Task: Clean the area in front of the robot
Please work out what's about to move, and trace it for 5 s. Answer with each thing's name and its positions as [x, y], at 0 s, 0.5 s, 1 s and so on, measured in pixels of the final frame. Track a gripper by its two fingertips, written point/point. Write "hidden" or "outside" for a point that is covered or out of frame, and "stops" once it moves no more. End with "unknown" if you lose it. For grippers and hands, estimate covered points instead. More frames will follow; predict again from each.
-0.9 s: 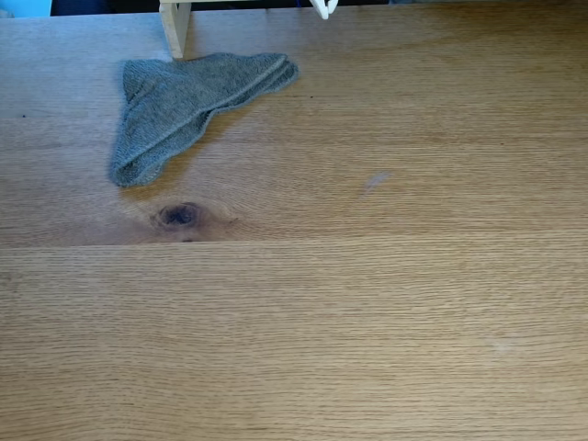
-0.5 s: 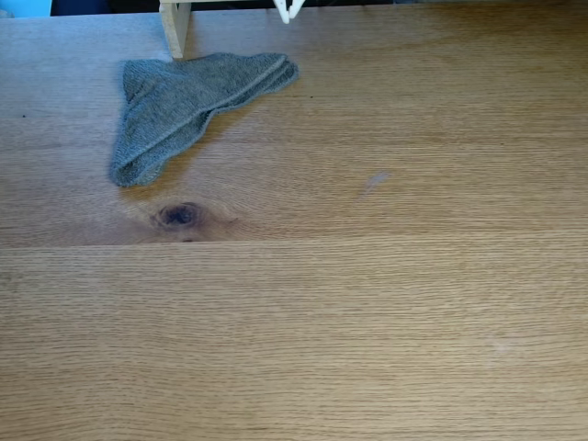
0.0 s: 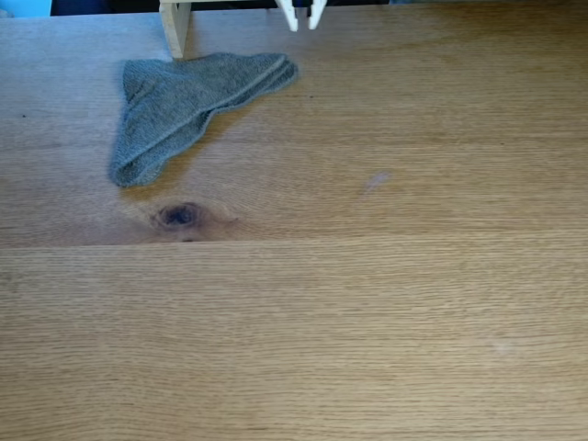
gray cloth: [184, 107] [184, 107] [183, 106] [183, 105] [245, 71] [307, 37] [379, 22] [414, 84] [431, 128] [421, 145] [411, 162]
white robot gripper: [294, 30]/[312, 28] [286, 48]/[361, 34] [224, 67]/[295, 64] [162, 86]/[229, 95] [212, 53]/[261, 58] [262, 20]/[293, 22] [325, 4]/[345, 0] [368, 81]/[386, 73] [390, 130]/[407, 121] [378, 138]/[396, 130] [367, 145]/[386, 140]

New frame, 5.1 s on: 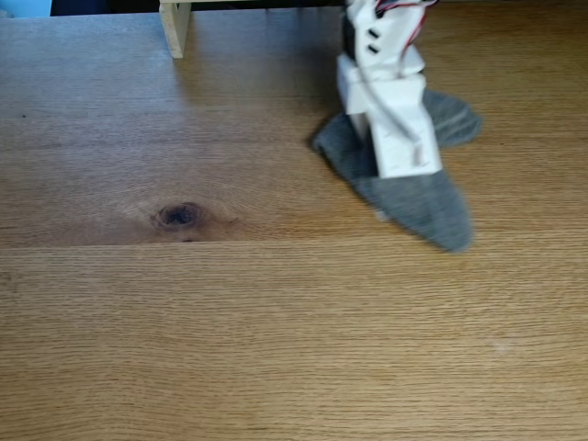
gray cloth: [409, 165] [419, 154] [333, 206] [270, 157] [207, 109] [178, 95] [172, 104] [167, 112] stops
white robot gripper: [365, 147]/[384, 141] [376, 146]/[393, 138] [285, 189]/[303, 185] [233, 136]/[250, 133] [181, 82]/[198, 81] [162, 65]/[182, 66] [165, 72]/[190, 77] [194, 75]/[218, 79] [278, 52]/[284, 47] [289, 29]/[295, 24] [295, 25]/[300, 20]

